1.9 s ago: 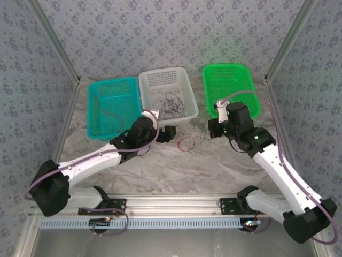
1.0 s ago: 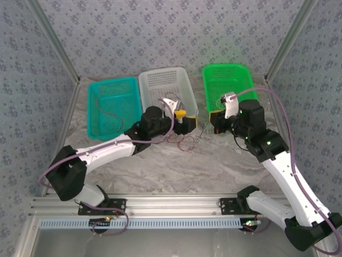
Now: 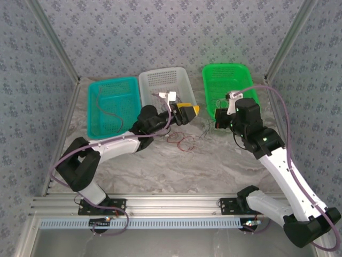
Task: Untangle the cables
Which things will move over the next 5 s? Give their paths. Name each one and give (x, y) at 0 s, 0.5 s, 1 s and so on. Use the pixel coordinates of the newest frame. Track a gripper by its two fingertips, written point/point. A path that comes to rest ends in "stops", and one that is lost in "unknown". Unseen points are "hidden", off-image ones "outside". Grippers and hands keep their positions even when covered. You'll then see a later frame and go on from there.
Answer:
black cable: (209, 118) (210, 116) (211, 113) (211, 114) (206, 118) (202, 123) (200, 124) (205, 107) (203, 94) (206, 81) (210, 72)
robot's left gripper: (191, 105)/(198, 107) (189, 116)/(198, 118) (198, 117)/(206, 118) (206, 112)/(209, 112) (197, 112)/(197, 112) (178, 118)/(178, 118) (170, 103)/(175, 112) (150, 97)/(169, 111) (170, 115)/(185, 130) (184, 126)/(195, 138) (194, 123)/(202, 131)
robot's right gripper: (217, 111)/(218, 111) (218, 107)/(219, 107) (217, 105)/(218, 105) (218, 106)/(218, 106) (219, 113)/(220, 113) (211, 120)/(212, 120) (204, 122)/(204, 122) (214, 89)/(215, 89) (214, 77)/(215, 77) (217, 68)/(217, 68) (220, 62)/(220, 62)

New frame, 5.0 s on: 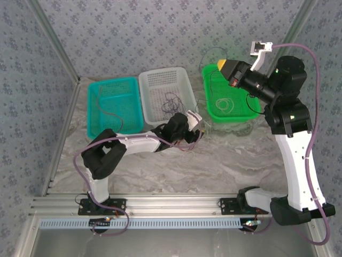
black cable: (210, 72) (219, 58) (197, 65) (178, 81) (168, 102) (168, 107) stops
white cable: (200, 132) (197, 134) (190, 137) (184, 137) (175, 131) (163, 122) (163, 114) (170, 106) (179, 103) (199, 102) (202, 91)
robot's left gripper: (194, 123)/(202, 131) (194, 131)/(194, 131) (182, 140)/(182, 140) (175, 131)/(175, 131) (163, 126)/(163, 126) (152, 119)/(152, 119) (152, 114)/(152, 114) (166, 107)/(167, 108) (173, 104)/(174, 104) (167, 100)/(181, 104) (180, 113)/(192, 118)
robot's right gripper: (220, 62)/(220, 62) (228, 52)/(228, 53) (223, 39)/(223, 39) (181, 66)/(181, 66) (167, 92)/(177, 96) (170, 88)/(182, 90) (171, 115)/(183, 112) (172, 119)/(183, 114) (182, 114)/(183, 114) (202, 101)/(202, 101) (205, 86)/(205, 87)

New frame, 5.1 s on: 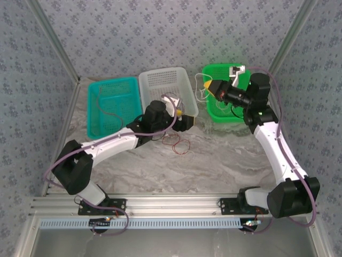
white cable: (202, 88) (204, 85) (204, 85) (204, 85) (204, 85) (205, 85) (206, 83) (207, 81) (207, 80) (206, 82) (211, 83)
robot's left gripper: (182, 113)/(194, 118) (190, 102)/(201, 107) (194, 94)/(199, 96) (199, 89)/(200, 88) (202, 88)/(202, 87) (206, 90)/(205, 89) (208, 92)/(208, 91) (208, 94)/(208, 93) (207, 91)/(207, 90) stops
robot's right gripper: (205, 85)/(205, 85) (206, 81)/(207, 81) (207, 80)/(207, 81) (207, 81)/(207, 81) (207, 81)/(207, 81) (207, 81)/(207, 81) (208, 78)/(208, 79) (210, 76)/(210, 77) (210, 76)/(210, 76) (209, 80)/(209, 80) (213, 79)/(213, 80)

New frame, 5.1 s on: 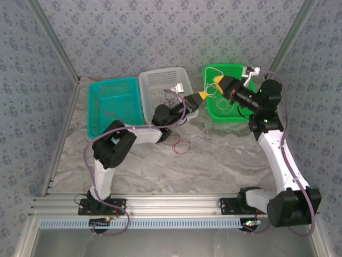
white cable: (212, 82) (219, 88) (225, 94) (226, 97) (223, 100) (221, 102) (221, 103) (223, 102) (230, 103) (230, 109) (231, 110)
robot's left gripper: (206, 93)/(206, 93) (206, 103)/(206, 103) (215, 121)/(216, 120) (201, 107)/(209, 107) (208, 94)/(215, 96) (211, 95)/(218, 97) (212, 97)/(218, 98) (217, 92)/(218, 92) (215, 85)/(221, 89) (203, 87)/(218, 95) (185, 92)/(202, 99)
robot's right gripper: (215, 79)/(215, 79) (223, 79)/(223, 80) (231, 83)/(231, 83) (229, 93)/(229, 94) (223, 98)/(224, 98) (221, 101)/(222, 101) (221, 101)/(221, 101) (221, 103)/(221, 103) (230, 104)/(230, 104) (232, 103)/(233, 103) (228, 99)/(244, 105)

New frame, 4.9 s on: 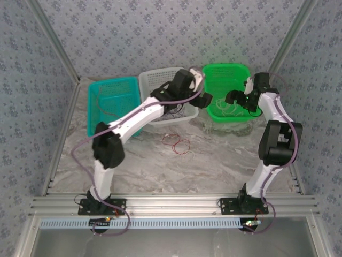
white cable: (183, 147) (183, 147) (183, 147) (183, 147) (184, 145) (190, 139) (200, 134) (203, 129) (201, 130) stops
robot's left gripper: (192, 89)/(208, 97) (161, 114)/(179, 117) (146, 117)/(163, 115) (146, 117)/(163, 115) (146, 117)/(163, 116) (165, 121)/(180, 123) (180, 123)/(191, 127) (191, 132)/(196, 134) (191, 129)/(191, 129) (194, 128)/(194, 128) (198, 126)/(198, 126)
robot's right gripper: (228, 100)/(243, 106) (208, 105)/(222, 106) (195, 154)/(204, 154) (192, 156)/(200, 154) (198, 154)/(199, 154) (201, 138)/(202, 138) (211, 130)/(212, 130) (214, 127)/(215, 127) (214, 134)/(221, 135) (207, 132)/(223, 131) (203, 128)/(220, 127)

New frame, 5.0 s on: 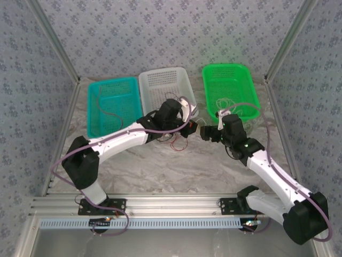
white cable: (200, 128) (205, 127) (207, 128) (200, 117) (196, 117) (196, 117) (196, 118) (197, 119) (198, 120) (200, 118) (205, 114)
robot's left gripper: (198, 126)/(198, 126) (199, 122)/(199, 122) (199, 114)/(199, 114) (191, 104)/(191, 104) (190, 98)/(190, 98) (190, 104)/(190, 104) (187, 109)/(187, 109) (191, 109)/(192, 109) (190, 109)/(190, 109) (190, 105)/(190, 106) (200, 109)/(201, 110)
robot's right gripper: (203, 128)/(220, 127) (210, 129)/(221, 130) (212, 140)/(223, 143) (216, 146)/(227, 150) (211, 151)/(226, 157) (224, 130)/(240, 136) (230, 121)/(246, 127) (208, 119)/(221, 121) (208, 106)/(210, 118) (206, 106)/(205, 121) (205, 104)/(202, 116)

